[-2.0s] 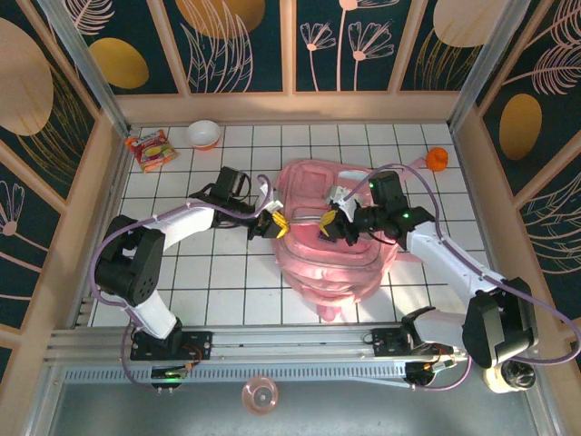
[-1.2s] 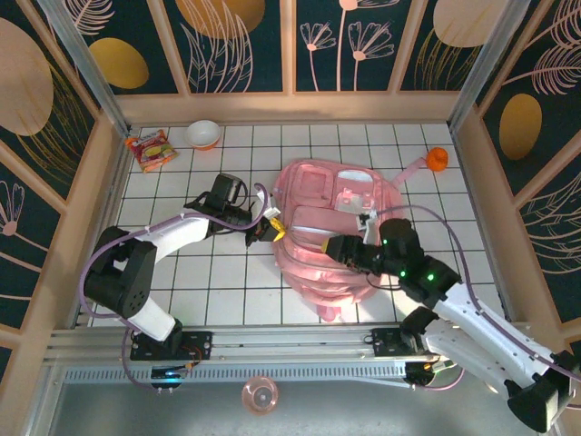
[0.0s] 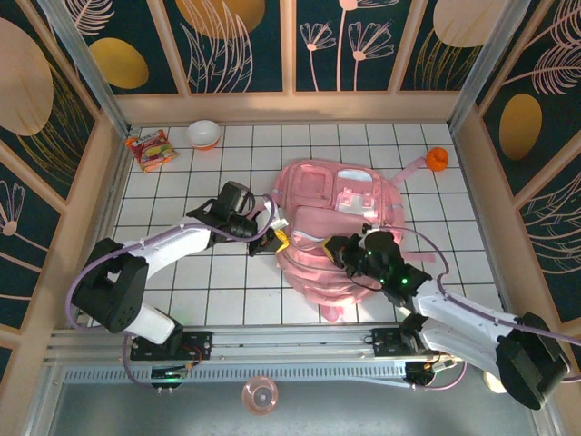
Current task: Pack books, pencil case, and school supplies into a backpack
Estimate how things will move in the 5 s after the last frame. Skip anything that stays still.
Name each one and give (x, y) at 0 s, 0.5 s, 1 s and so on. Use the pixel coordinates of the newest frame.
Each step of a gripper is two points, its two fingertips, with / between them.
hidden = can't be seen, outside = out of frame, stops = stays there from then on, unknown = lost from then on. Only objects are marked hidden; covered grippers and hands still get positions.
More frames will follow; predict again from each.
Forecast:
pink backpack: (335, 231) (327, 227) (327, 225) (325, 223) (322, 222) stops
robot's left gripper: (287, 242)/(287, 242) (289, 245)/(289, 245) (283, 244)/(283, 244) (297, 256)/(299, 258) (301, 249)/(308, 267) (293, 234)/(298, 260) (301, 234)/(303, 247) (304, 240)/(304, 240) stops
robot's right gripper: (324, 243)/(324, 243) (319, 234)/(319, 234) (322, 231)/(322, 231) (318, 232)/(318, 232) (324, 227)/(324, 227) (325, 224)/(325, 224) (325, 224)/(325, 224) (335, 218)/(343, 216) (318, 253)/(332, 249) (316, 246)/(327, 242) (323, 241)/(323, 241)

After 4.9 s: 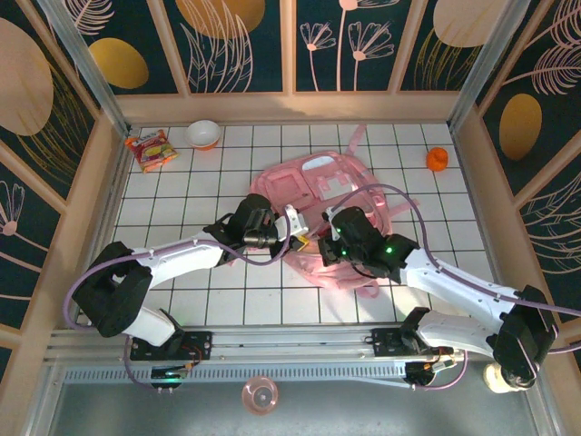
pink backpack: (322, 218) (314, 216) (304, 215) (302, 216) (300, 216) stops
robot's left gripper: (306, 238)/(306, 238) (297, 232)/(297, 232) (268, 217)/(277, 234) (299, 220)/(304, 240) (295, 226)/(295, 227) (287, 207)/(294, 230) (308, 223)/(310, 231) (309, 229)/(310, 232) stops
robot's right gripper: (322, 242)/(322, 242) (345, 231)/(345, 231) (329, 234)/(329, 234) (324, 237)/(324, 237) (345, 224)/(345, 224) (332, 231)/(332, 231) (332, 235)/(332, 235) (325, 239)/(328, 239) (323, 241)/(327, 241) (346, 228)/(346, 228) (347, 223)/(347, 223)

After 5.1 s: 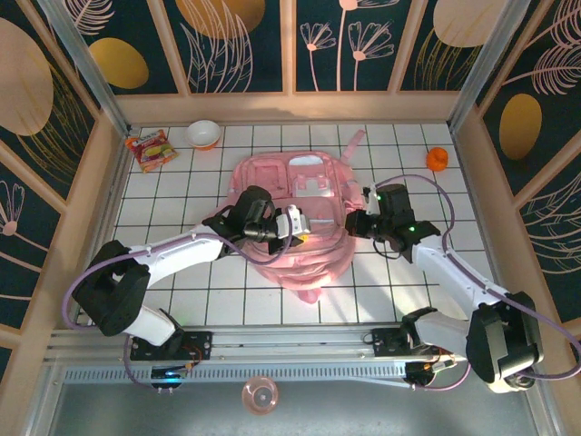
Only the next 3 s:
robot's left gripper: (307, 234)/(307, 235) (302, 232)/(305, 251) (218, 188)/(251, 202) (152, 216)/(187, 206) (149, 216)/(183, 207) (139, 199)/(172, 188) (144, 202)/(176, 191)
robot's right gripper: (347, 221)/(347, 221) (356, 205)/(360, 206) (383, 187)/(411, 194) (394, 197)/(425, 203) (391, 199)/(422, 202) stops

